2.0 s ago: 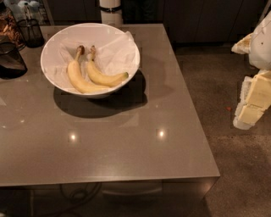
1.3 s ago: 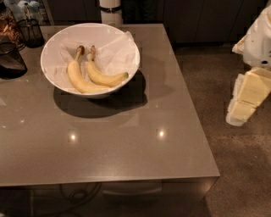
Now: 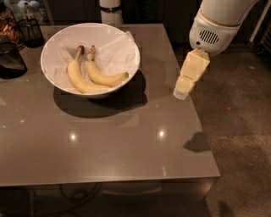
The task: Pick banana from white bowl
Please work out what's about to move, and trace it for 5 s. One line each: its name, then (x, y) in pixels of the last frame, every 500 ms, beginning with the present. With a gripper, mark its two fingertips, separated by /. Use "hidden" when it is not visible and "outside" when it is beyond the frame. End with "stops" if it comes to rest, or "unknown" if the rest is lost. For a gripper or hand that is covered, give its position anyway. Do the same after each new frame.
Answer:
robot gripper: (179, 97)/(196, 41) (156, 91)/(177, 36) (130, 87)/(152, 34) (121, 82)/(144, 32) (100, 72)/(127, 29) (88, 66)/(118, 31) (88, 61)/(111, 38) (87, 63)/(110, 42) (89, 67)/(110, 48) (93, 70)/(111, 55) (94, 74)/(110, 60)

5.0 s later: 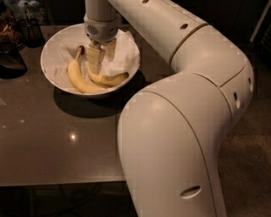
yellow banana with green tip: (103, 75) (103, 75) (103, 75) (103, 75) (103, 75) (103, 75) (103, 75) (102, 74) (100, 71) (97, 67) (97, 67)
robot gripper: (94, 74)/(110, 60) (95, 77)/(110, 63) (96, 80)/(111, 66) (97, 83)/(111, 69) (97, 84)/(110, 74) (98, 85)/(110, 75) (98, 85)/(108, 76) (98, 84)/(107, 76) (97, 82)/(105, 72) (96, 80)/(104, 69) (97, 81)/(104, 69)

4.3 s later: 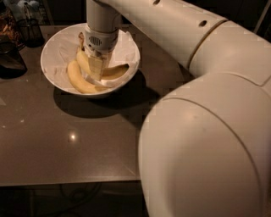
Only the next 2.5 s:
yellow banana with green tip: (97, 67) (97, 67) (96, 67) (95, 68) (105, 74) (114, 79)
robot gripper: (96, 80)/(104, 69) (96, 81)/(104, 69) (97, 82)/(104, 69) (97, 83)/(104, 70) (104, 89)/(112, 75) (111, 95)/(120, 81)

